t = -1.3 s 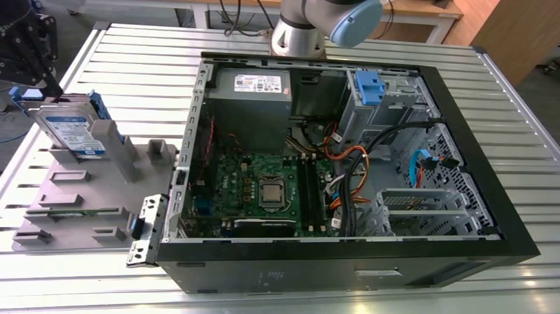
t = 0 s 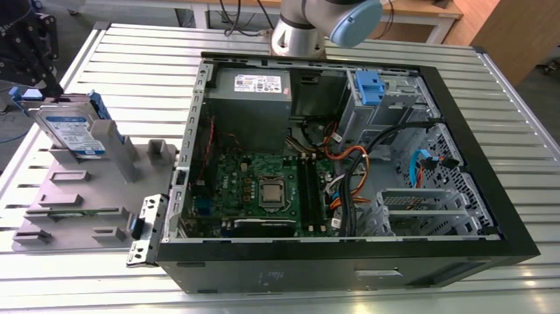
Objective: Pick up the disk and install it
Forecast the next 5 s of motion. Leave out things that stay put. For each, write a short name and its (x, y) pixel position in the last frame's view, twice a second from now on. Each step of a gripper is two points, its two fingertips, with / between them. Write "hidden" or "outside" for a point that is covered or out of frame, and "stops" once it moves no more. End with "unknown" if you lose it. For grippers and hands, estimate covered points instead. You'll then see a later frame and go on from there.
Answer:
gripper: (60, 104)/(59, 106) (63, 100)/(55, 110) (66, 95)/(52, 114) (67, 93)/(49, 115) (67, 94)/(50, 116) (69, 97)/(52, 120) (71, 101)/(55, 123) (73, 104)/(57, 127) (75, 108)/(59, 130) stops

